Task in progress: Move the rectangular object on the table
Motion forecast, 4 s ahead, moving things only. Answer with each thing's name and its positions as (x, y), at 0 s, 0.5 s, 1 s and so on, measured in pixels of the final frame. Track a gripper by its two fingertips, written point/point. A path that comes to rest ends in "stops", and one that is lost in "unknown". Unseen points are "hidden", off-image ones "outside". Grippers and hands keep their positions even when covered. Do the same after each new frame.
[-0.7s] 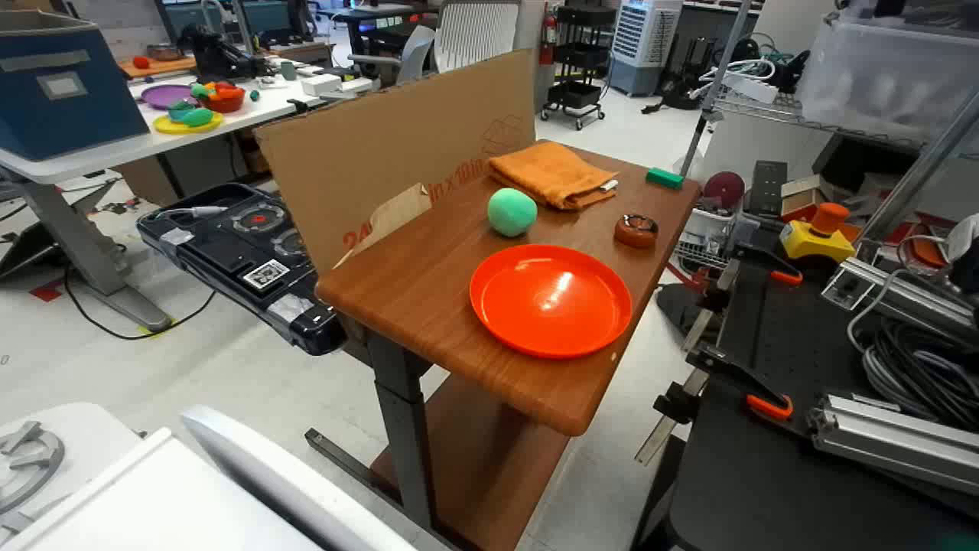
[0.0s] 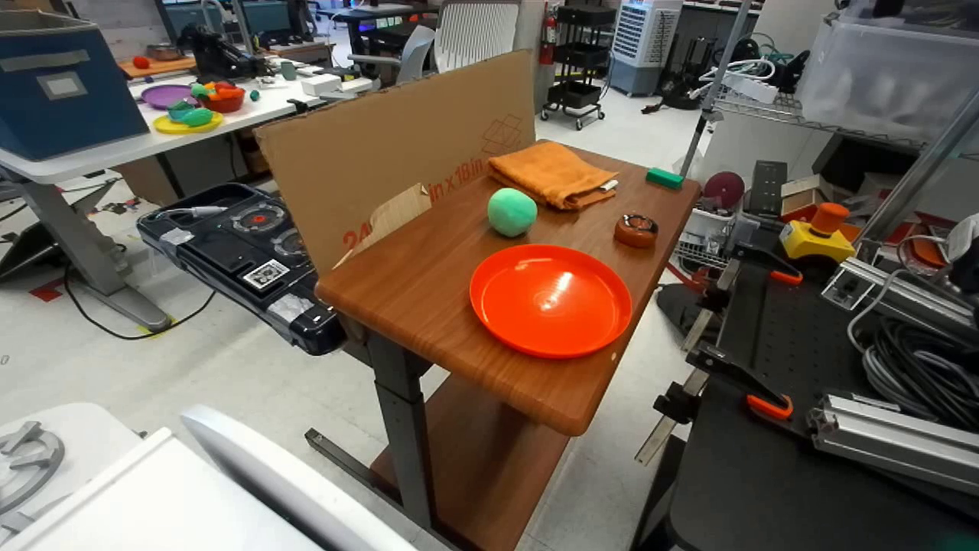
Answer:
green rectangular block: (664, 179) (664, 179) (664, 179) (664, 179) (664, 179) (664, 179) (661, 184) (658, 191) (654, 198)
gripper: outside/(887, 13) (803, 17)/(809, 35) (724, 62)/(714, 75) (687, 119)/(674, 134) (673, 157)/(661, 174) (669, 175)/(661, 188) (668, 178)/(664, 185) (666, 184)/(664, 190) (657, 195)/(656, 203)

